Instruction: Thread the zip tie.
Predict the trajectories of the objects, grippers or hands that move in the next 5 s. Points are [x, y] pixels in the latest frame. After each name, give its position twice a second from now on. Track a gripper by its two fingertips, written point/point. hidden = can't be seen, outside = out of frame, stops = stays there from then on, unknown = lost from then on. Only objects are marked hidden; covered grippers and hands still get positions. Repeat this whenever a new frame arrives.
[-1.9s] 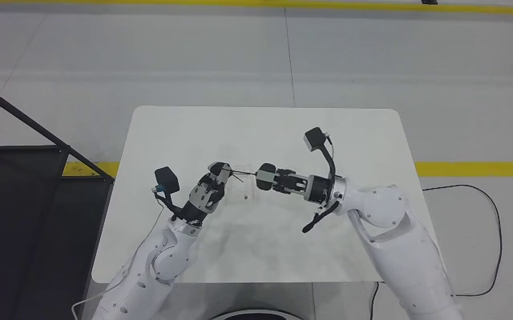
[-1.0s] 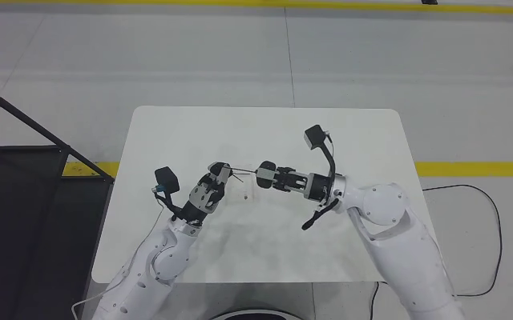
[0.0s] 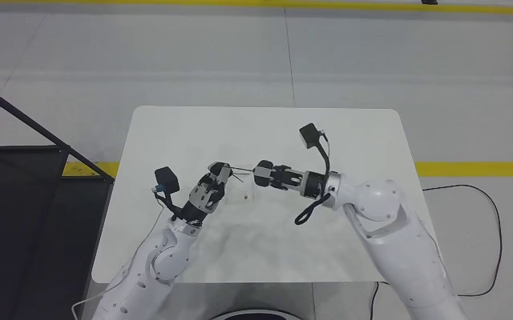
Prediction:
robot's left gripper: [228, 163]/[228, 163] [228, 162]/[228, 163] [228, 162]/[228, 162] [230, 162]/[230, 163] [235, 163]/[235, 164] [237, 164]/[238, 164] [241, 166]/[241, 166] [235, 163]/[236, 163] stops

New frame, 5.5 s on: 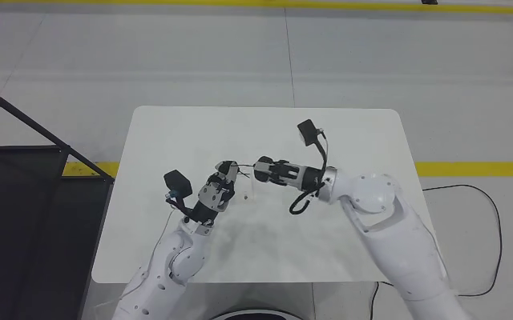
robot's left gripper: [235, 161]/[235, 161] [234, 160]/[234, 160] [236, 159]/[236, 159] [243, 161]/[243, 161] [246, 163]/[246, 163] [244, 162]/[245, 163] [243, 163]/[243, 163] [237, 162]/[238, 162] [231, 161]/[231, 161] stops
robot's right gripper: [254, 165]/[254, 165] [254, 162]/[254, 162] [256, 163]/[256, 163] [257, 162]/[257, 162] [258, 162]/[258, 162] [254, 167]/[254, 167] [255, 168]/[255, 168] [254, 169]/[255, 169] [252, 170]/[254, 171] [251, 171]/[257, 172] [248, 176]/[255, 176]

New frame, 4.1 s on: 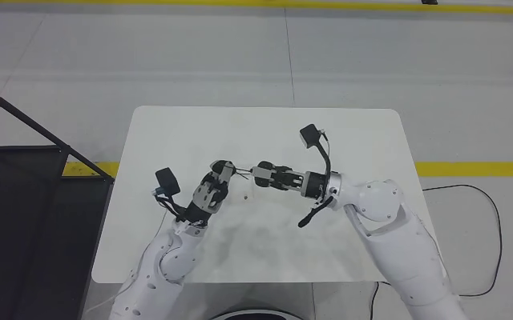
robot's left gripper: [230, 160]/[230, 161] [230, 161]/[230, 161] [231, 160]/[232, 161] [234, 161]/[235, 161] [236, 162]/[236, 163] [237, 162]/[237, 163] [240, 165]/[241, 166] [241, 165]/[241, 165] [239, 166]/[239, 166] [237, 169]/[237, 169] [236, 169]/[236, 169]
robot's right gripper: [251, 170]/[256, 171] [251, 172]/[256, 173] [248, 179]/[254, 179] [248, 182]/[253, 182] [249, 181]/[249, 181] [249, 182]/[249, 182] [249, 180]/[249, 180] stops

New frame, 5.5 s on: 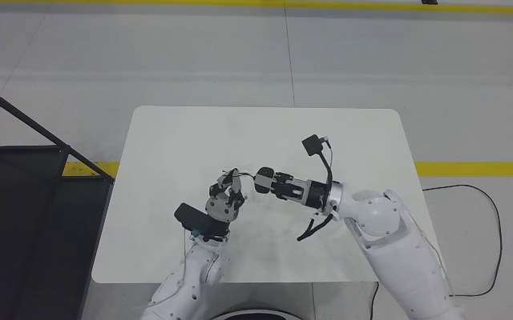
black zip tie: [238, 174] [239, 174] [240, 175] [240, 177] [243, 182] [241, 184] [235, 184] [236, 184] stops
black zip tie: [240, 175] [240, 177] [241, 179] [242, 182] [244, 186] [241, 188] [233, 187] [234, 186] [237, 188] stops
robot's right gripper: [254, 177]/[254, 177] [255, 179]/[255, 179] [262, 185]/[268, 176] [268, 185]/[271, 175] [284, 221]/[278, 188] [284, 221]/[278, 188] [270, 206]/[275, 179] [254, 201]/[260, 183] [250, 198]/[254, 185] [251, 192]/[252, 188] [251, 190]/[251, 190]

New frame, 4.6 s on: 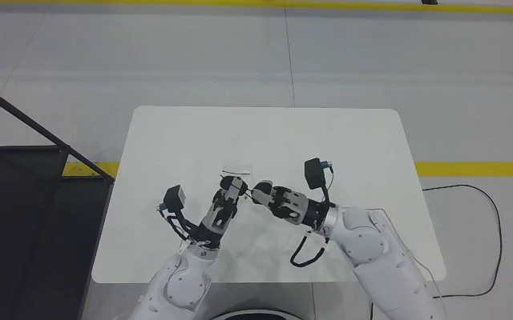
black zip tie: [240, 186] [240, 185] [254, 183] [258, 206] [260, 211] [258, 209] [256, 207] stops
black zip tie: [238, 188] [238, 188] [252, 189] [256, 209] [258, 211] [256, 209] [254, 208] stops
robot's left gripper: [239, 176]/[239, 176] [238, 175]/[240, 179] [222, 183]/[224, 205] [214, 195]/[192, 213] [221, 198]/[196, 214] [228, 199]/[201, 208] [235, 199]/[221, 205] [239, 201]/[229, 206] [238, 204]/[234, 206] [239, 202]/[232, 206] [235, 204]/[235, 204]
robot's right gripper: [251, 192]/[252, 189] [253, 189]/[253, 189] [267, 189]/[267, 188] [275, 211]/[275, 210] [275, 215]/[275, 215] [272, 202]/[272, 202] [271, 205]/[270, 205] stops

